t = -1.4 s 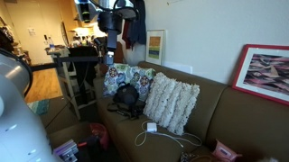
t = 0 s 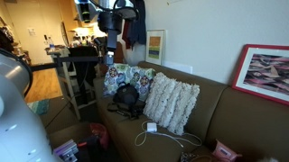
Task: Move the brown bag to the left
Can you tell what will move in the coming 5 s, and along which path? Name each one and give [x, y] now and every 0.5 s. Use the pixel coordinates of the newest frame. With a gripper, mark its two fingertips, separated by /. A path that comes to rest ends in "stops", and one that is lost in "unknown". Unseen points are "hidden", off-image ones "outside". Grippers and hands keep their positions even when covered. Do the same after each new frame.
gripper: [111, 64]/[108, 65] [111, 64]/[108, 65] [111, 64]/[108, 65] [111, 64]/[108, 65] [111, 64]/[108, 65] [111, 64]/[108, 65] [111, 64]/[108, 65] [111, 64]/[108, 65] [112, 64]/[108, 64] [112, 63]/[112, 64] [108, 62]/[116, 63]

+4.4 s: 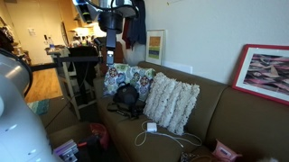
gripper: [112, 63]/[111, 64] [109, 62]/[115, 63] [132, 45]/[142, 48] [150, 36]/[159, 40] [175, 44]/[181, 47] [196, 30]/[197, 34] [197, 1]/[196, 6] [199, 25]/[199, 31] [199, 61]/[199, 65] [202, 86]/[203, 87] [210, 99]/[212, 94]

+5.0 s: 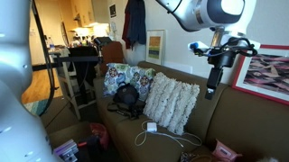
gripper: [210, 99]/[212, 94] [222, 100]/[221, 90] [234, 107]/[234, 96] [243, 112]/[243, 100] [227, 136]/[228, 125] [233, 138]/[233, 127] [229, 153]/[228, 142] outside/[218, 158] [216, 149]/[216, 139] [219, 144]/[219, 135] [222, 148]/[222, 137]

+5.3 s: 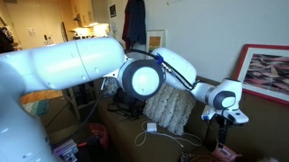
gripper: [221, 148]/[222, 138] [221, 148]/[222, 137] [219, 152]/[220, 142] [221, 157]/[225, 147] outside/[234, 153] outside/[234, 158] outside/[233, 160] outside outside outside outside

